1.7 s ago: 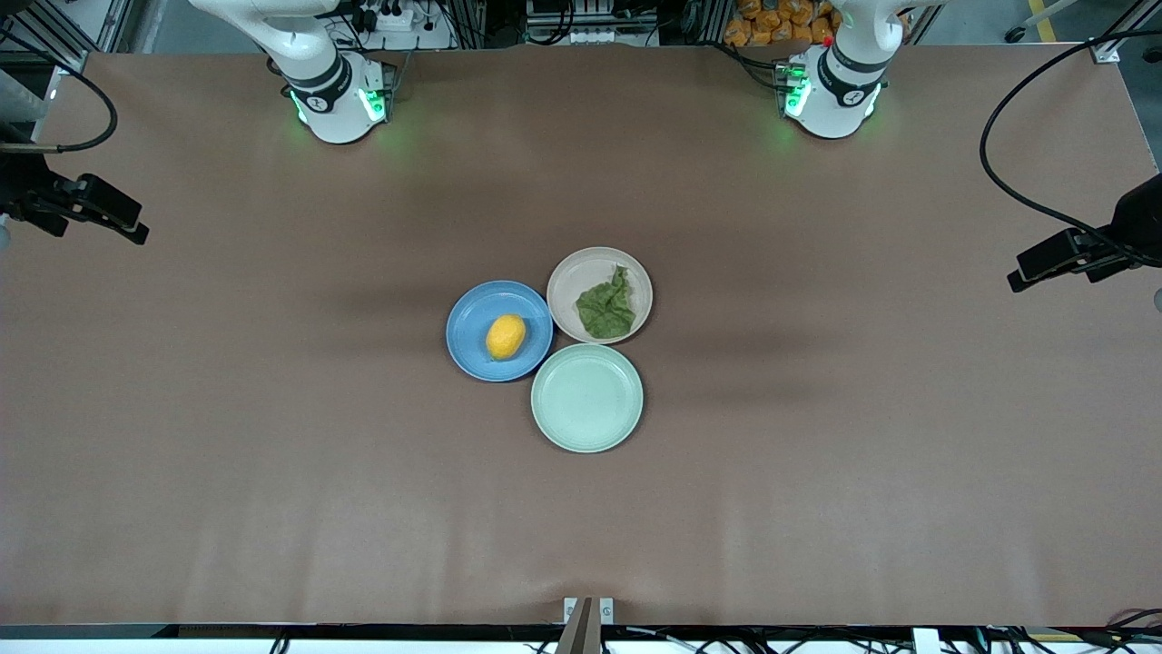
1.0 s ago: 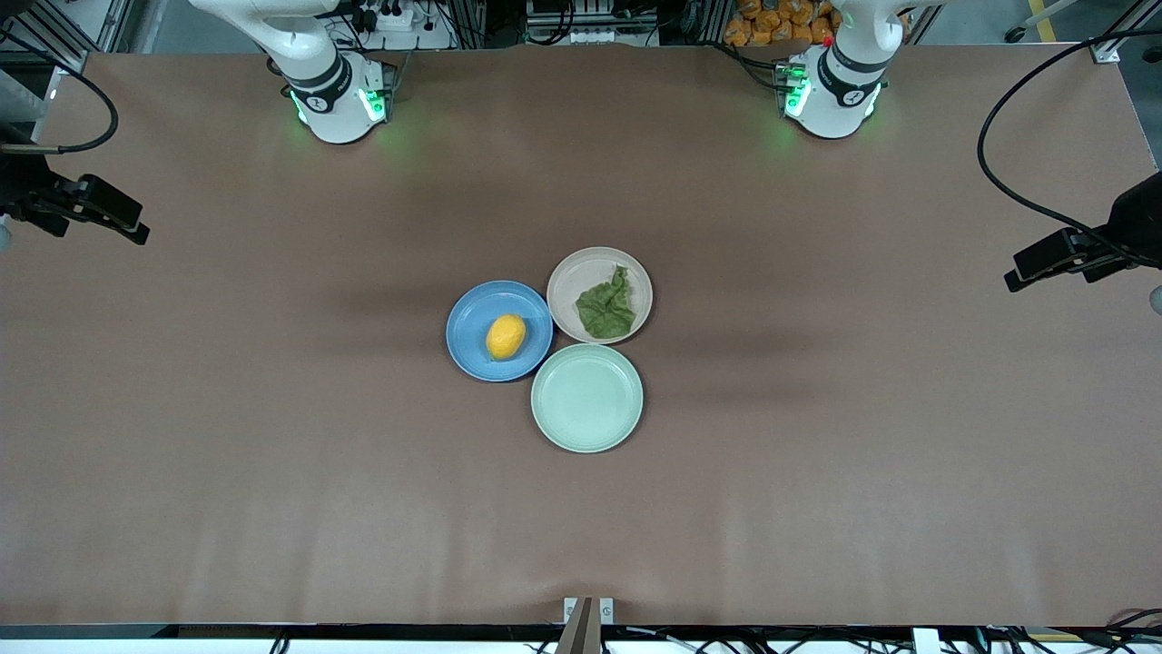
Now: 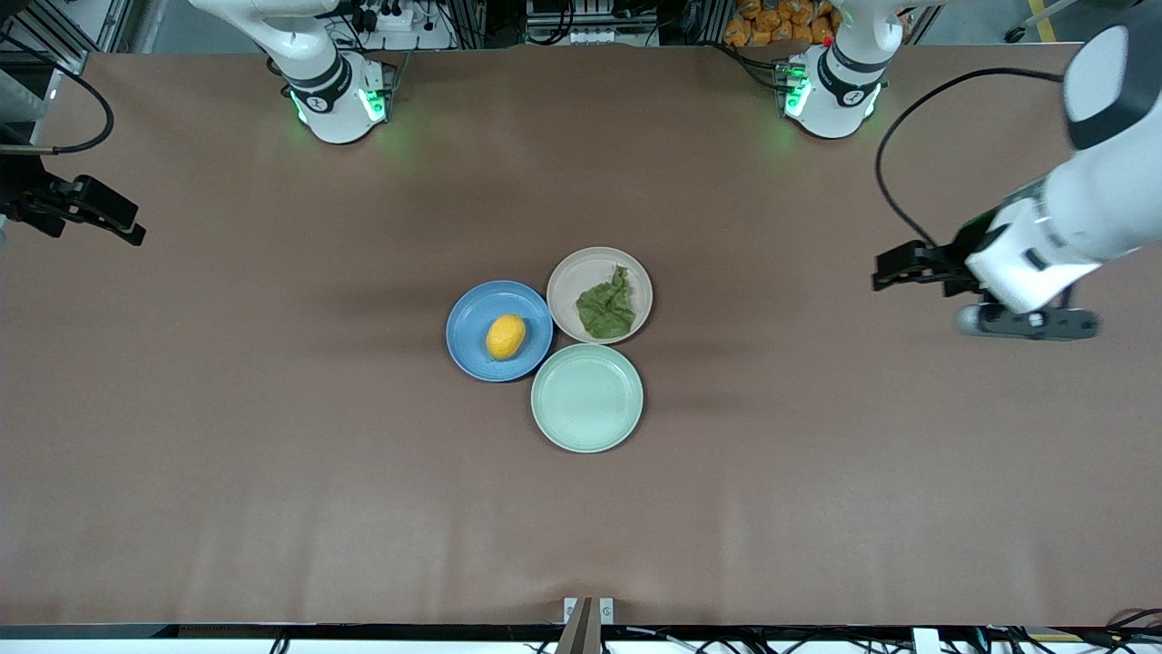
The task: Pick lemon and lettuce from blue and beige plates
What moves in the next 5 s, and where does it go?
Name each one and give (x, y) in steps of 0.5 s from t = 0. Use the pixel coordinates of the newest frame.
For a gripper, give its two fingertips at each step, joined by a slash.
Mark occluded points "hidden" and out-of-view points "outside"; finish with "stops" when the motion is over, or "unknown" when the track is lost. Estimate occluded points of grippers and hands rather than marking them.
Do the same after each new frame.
green lettuce leaf: (606, 305) (606, 305) (606, 305) (606, 305) (606, 305) hidden hidden (614, 304) (657, 317) (768, 351) (823, 361)
robot's left gripper: (876, 284)/(941, 289) (755, 276)/(815, 282) (642, 283)/(694, 289) (605, 289)/(652, 292) (591, 295)/(636, 294) (584, 294)/(629, 292) (593, 297)/(621, 295) (606, 301)/(607, 301) (655, 315)/(656, 315) (770, 345)/(771, 345) (825, 357)/(826, 357)
robot's right gripper: (65, 230)/(138, 238) (62, 231)/(136, 238) (63, 231)/(136, 238) (63, 231)/(137, 239) (76, 239)/(149, 245) (171, 278)/(239, 284) (309, 320)/(367, 332) (417, 334)/(465, 353) (467, 329)/(506, 352) (480, 326)/(515, 351) (490, 335)/(513, 351)

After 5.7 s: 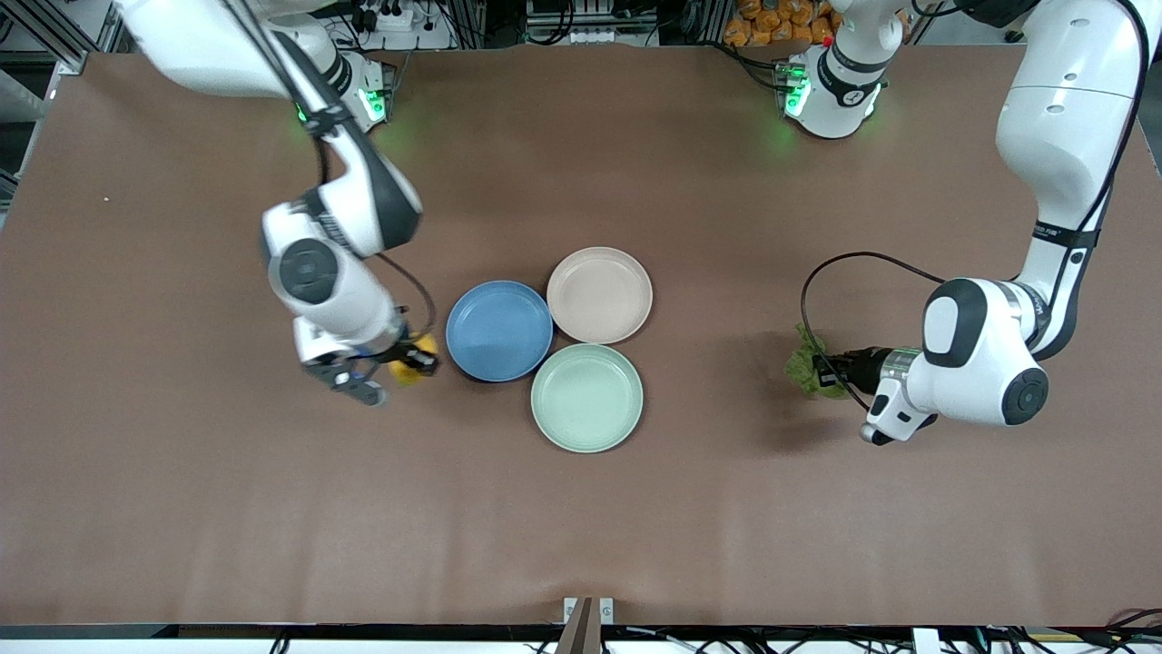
yellow lemon: (414, 358) (289, 374) (271, 385) (280, 387) (289, 389) stops
robot's left gripper: (816, 362)/(817, 362) (808, 366)/(830, 357) (822, 380)/(864, 367) (855, 377)/(904, 365) (926, 364)/(982, 349) (959, 311)/(1022, 295) (989, 289)/(1054, 273) (1000, 294)/(1064, 278) (1013, 293)/(1079, 279) stops
robot's right gripper: (395, 354)/(424, 369) (269, 374)/(302, 382) (254, 387)/(285, 390) (273, 391)/(303, 393) (244, 387)/(293, 390) (182, 351)/(240, 354) (134, 302)/(200, 302) (93, 276)/(164, 276) (71, 258)/(146, 258) stops

